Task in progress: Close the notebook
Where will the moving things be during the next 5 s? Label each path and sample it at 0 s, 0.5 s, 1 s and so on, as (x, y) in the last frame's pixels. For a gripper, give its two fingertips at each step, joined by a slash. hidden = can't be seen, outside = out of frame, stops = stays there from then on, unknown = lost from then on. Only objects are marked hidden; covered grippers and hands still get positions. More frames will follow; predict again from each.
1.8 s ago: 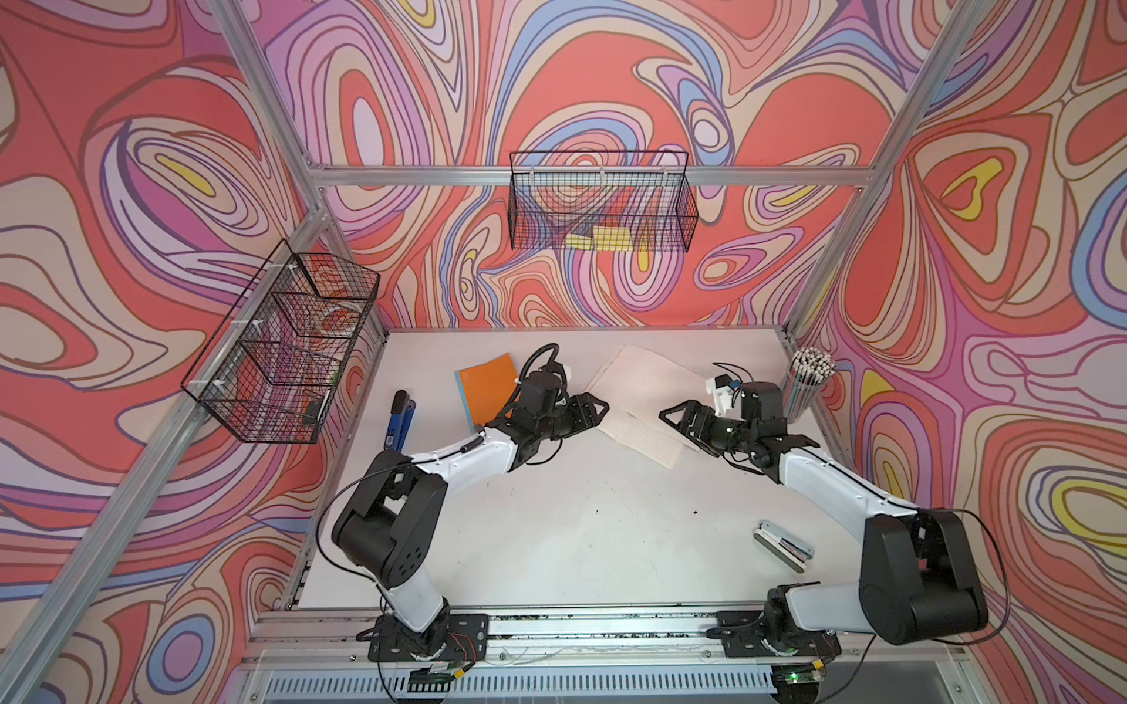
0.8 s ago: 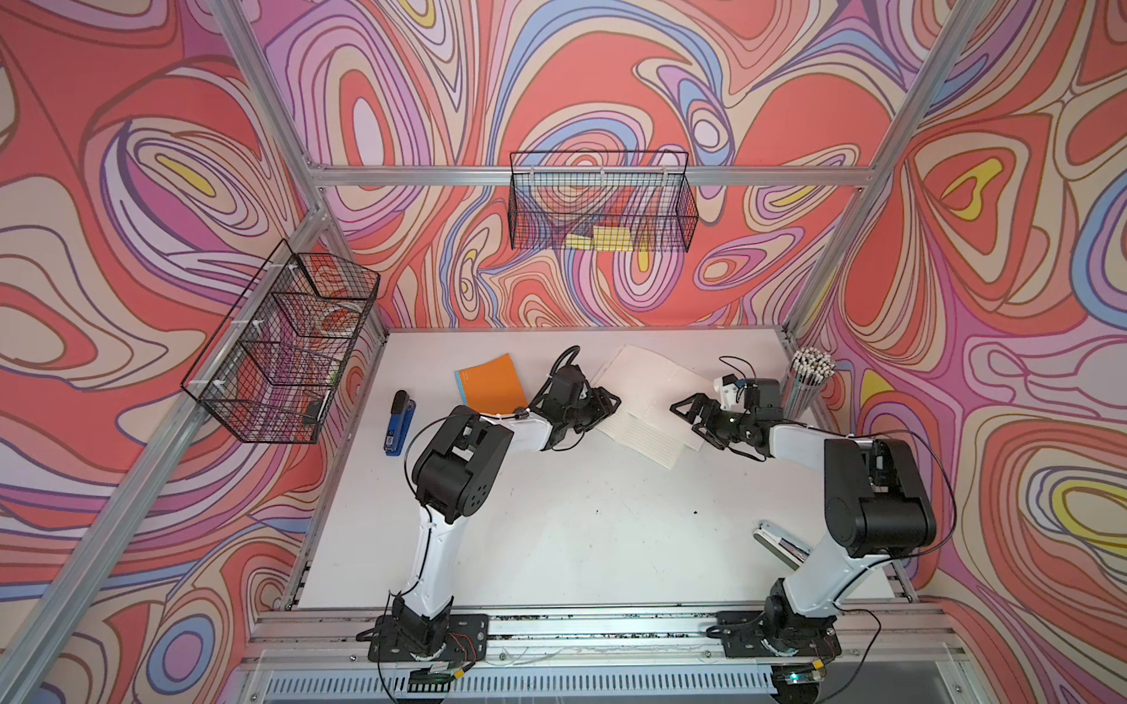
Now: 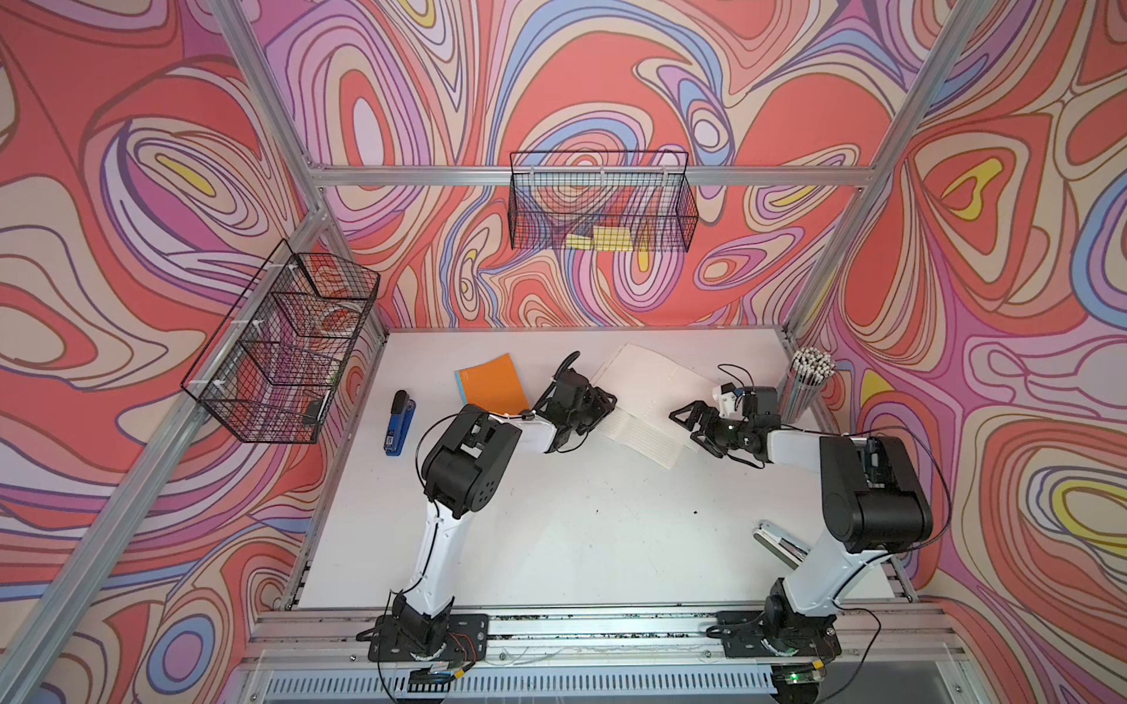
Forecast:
green-covered notebook: (643, 407) (643, 407) (643, 407) (643, 407) (643, 407) (647, 409) (637, 434) (614, 457) (604, 469) (596, 478) (599, 487)
robot's left gripper: (605, 411)/(617, 399) (614, 408)/(623, 397) (613, 408)/(619, 398) (616, 403)/(617, 402) (617, 401)/(617, 400) (613, 405)/(613, 405) (587, 435)/(588, 434) (570, 454)/(571, 454) (537, 474)/(538, 473) (539, 494)/(539, 494) (556, 510)/(556, 510)
robot's right gripper: (671, 416)/(691, 436) (671, 416)/(690, 436) (670, 416)/(690, 436) (670, 416)/(689, 436) (670, 416)/(688, 436) (675, 418)/(694, 438) (646, 435)/(668, 451) (631, 466)/(655, 481) (617, 486)/(643, 499) (606, 492)/(633, 505) (601, 486)/(625, 496)

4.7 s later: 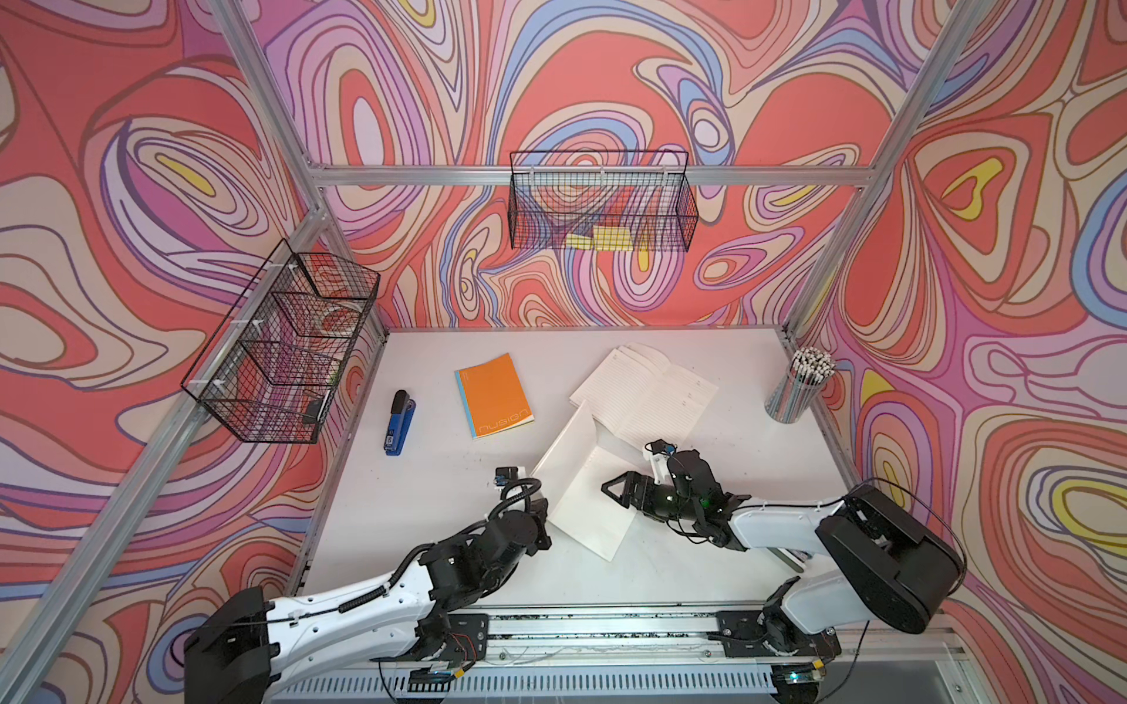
robot's left gripper: (546, 501)/(546, 501) (557, 511)/(558, 511) (567, 511)/(567, 512) (579, 527)/(580, 527) (563, 522)/(564, 522) (584, 506)/(585, 506) (604, 506)/(605, 506) (562, 479)/(565, 479) (569, 473)/(579, 473) (566, 471)/(578, 470) (570, 466)/(580, 463)
robot's right gripper: (603, 489)/(628, 500) (601, 486)/(625, 496) (611, 494)/(638, 505) (615, 498)/(644, 508) (618, 500)/(648, 511) (621, 488)/(652, 497) (605, 473)/(637, 483) (598, 477)/(629, 487) (600, 482)/(630, 493) stops

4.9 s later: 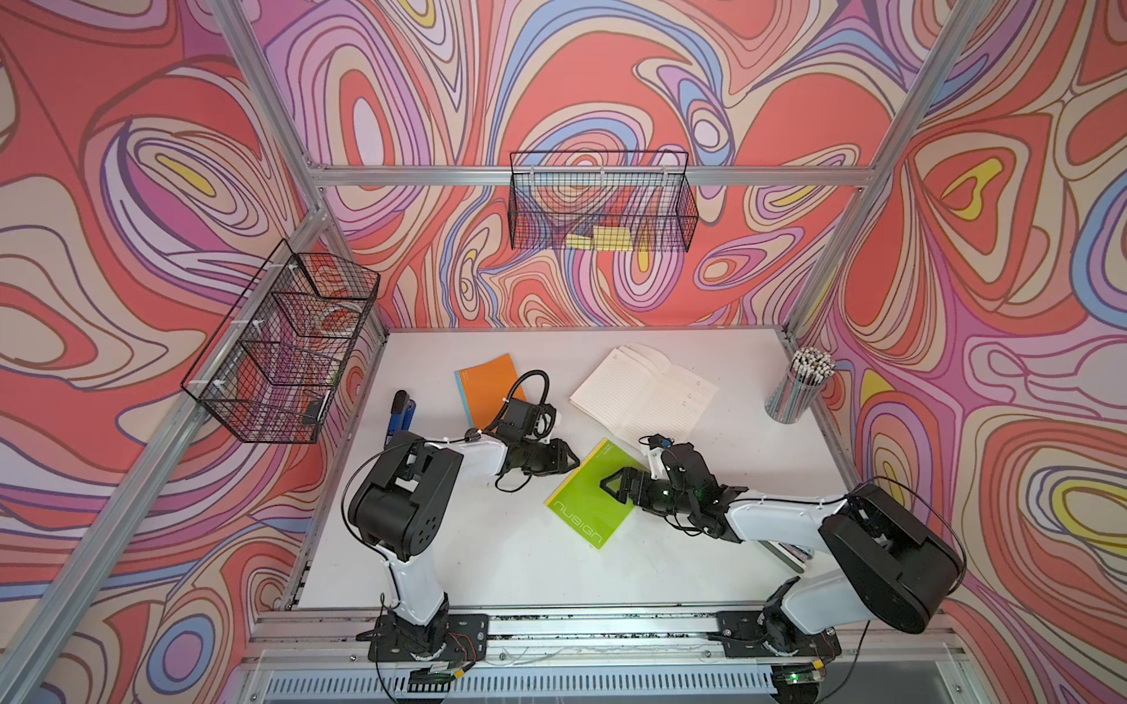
green-covered notebook: (595, 493) (595, 493) (596, 495) (598, 497) (594, 493) (592, 475) (574, 436) (551, 407) (528, 378) (518, 371) (509, 376)
robot's left gripper: (567, 466)/(579, 464) (577, 469)/(585, 466) (581, 471)/(586, 469) (584, 474)/(584, 473) (577, 466)/(579, 465) (574, 448)/(576, 447) (555, 412)/(557, 412) (525, 377)/(526, 377) (505, 365)/(506, 364) (495, 359)/(496, 358) (484, 365)/(485, 364)
robot's right gripper: (601, 484)/(629, 495) (602, 485)/(629, 496) (602, 486)/(629, 497) (602, 486)/(629, 497) (607, 487)/(635, 498) (609, 483)/(638, 492) (607, 477)/(636, 486) (607, 477)/(637, 486) (609, 457)/(637, 467) (603, 432)/(630, 443) (590, 406)/(616, 416)

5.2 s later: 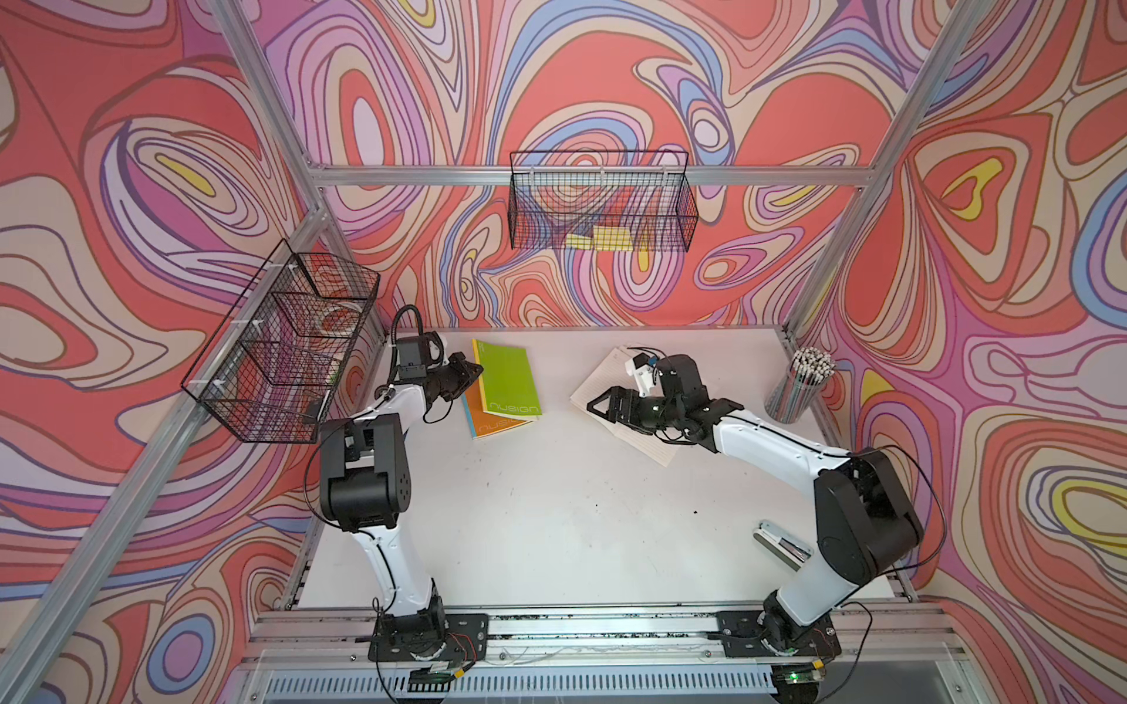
robot's left gripper: (481, 370)/(482, 369) (474, 391)/(475, 390) (467, 393)/(468, 392) (468, 392)/(469, 391) (462, 400)/(470, 392) (450, 378)/(459, 370) (489, 405)/(501, 397) (533, 431)/(548, 423) (567, 444)/(583, 435) (580, 428)/(594, 418) (591, 417)/(603, 408)
robot's right gripper: (588, 407)/(615, 417) (585, 407)/(610, 419) (579, 399)/(603, 411) (577, 401)/(602, 413) (577, 400)/(601, 413) (580, 399)/(604, 411) (603, 422)/(628, 433) (633, 446)/(660, 458) (651, 434)/(677, 449) (648, 431)/(673, 446) (643, 431)/(668, 446)

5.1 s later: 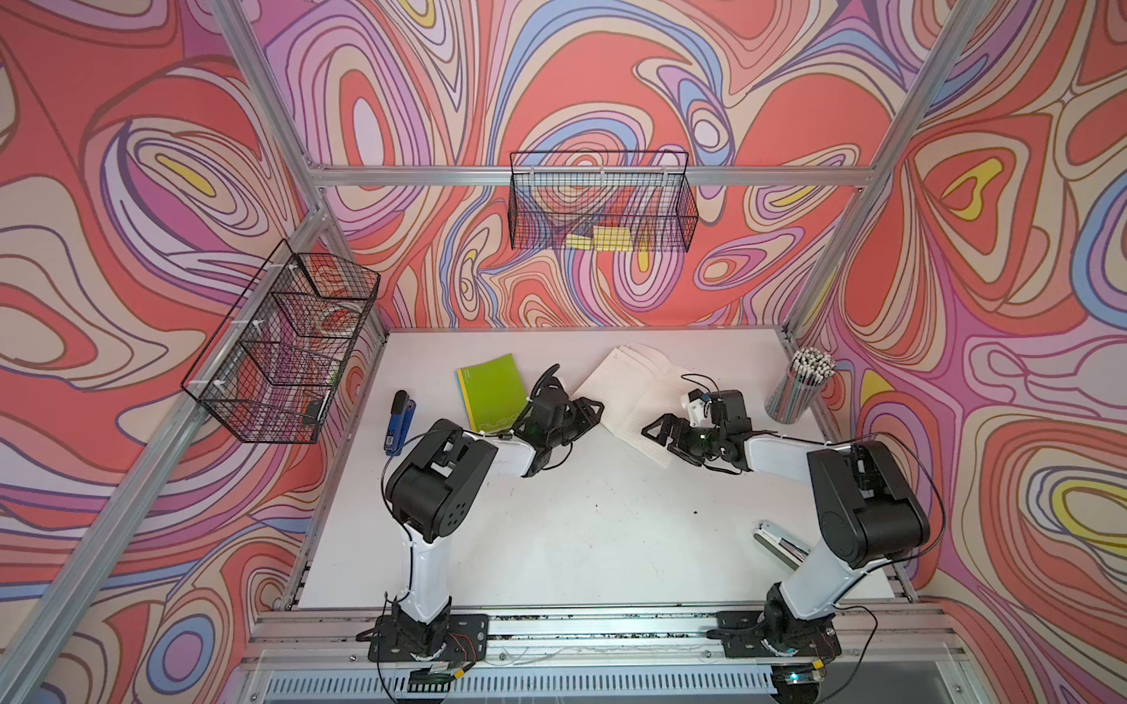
white notebook with orange stripe: (641, 401) (641, 401) (641, 401) (641, 401) (637, 404) (610, 428) (583, 452) (570, 467) (570, 475) (578, 481) (576, 484)
robot's left gripper: (592, 416)/(604, 406) (593, 415)/(604, 405) (595, 412)/(604, 405) (595, 411)/(604, 404) (602, 404)/(603, 404) (583, 414)/(583, 413) (551, 451)/(551, 451) (536, 482)/(537, 481) (540, 497)/(541, 497) (555, 499)/(557, 499) (544, 505)/(544, 505)
robot's right gripper: (643, 432)/(668, 447) (643, 433)/(667, 448) (643, 433)/(667, 448) (643, 433)/(667, 448) (643, 433)/(668, 449) (649, 429)/(674, 444) (619, 454)/(645, 467) (602, 467)/(628, 479) (590, 467)/(616, 480) stops

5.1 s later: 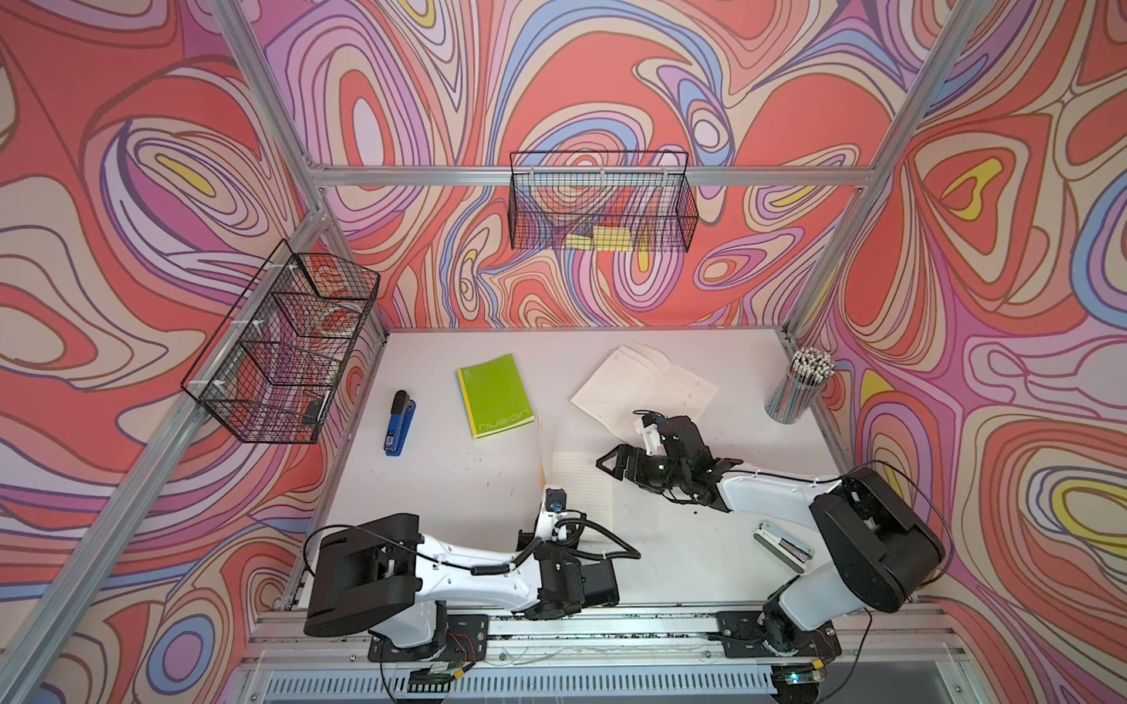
white notebook with orange stripe: (576, 484) (584, 486) (598, 490) (609, 494) stops
robot's left gripper: (544, 505)/(545, 505) (583, 515)/(584, 515) (614, 527)/(615, 527) (614, 529)/(615, 530) (613, 529)/(613, 530) (612, 525)/(627, 538) (587, 504)/(606, 516) (568, 495)/(584, 496) (581, 487)/(592, 484) stops
robot's right gripper: (598, 463)/(625, 474) (610, 441)/(638, 451) (608, 440)/(635, 451) (605, 445)/(631, 456) (607, 463)/(633, 476) stops

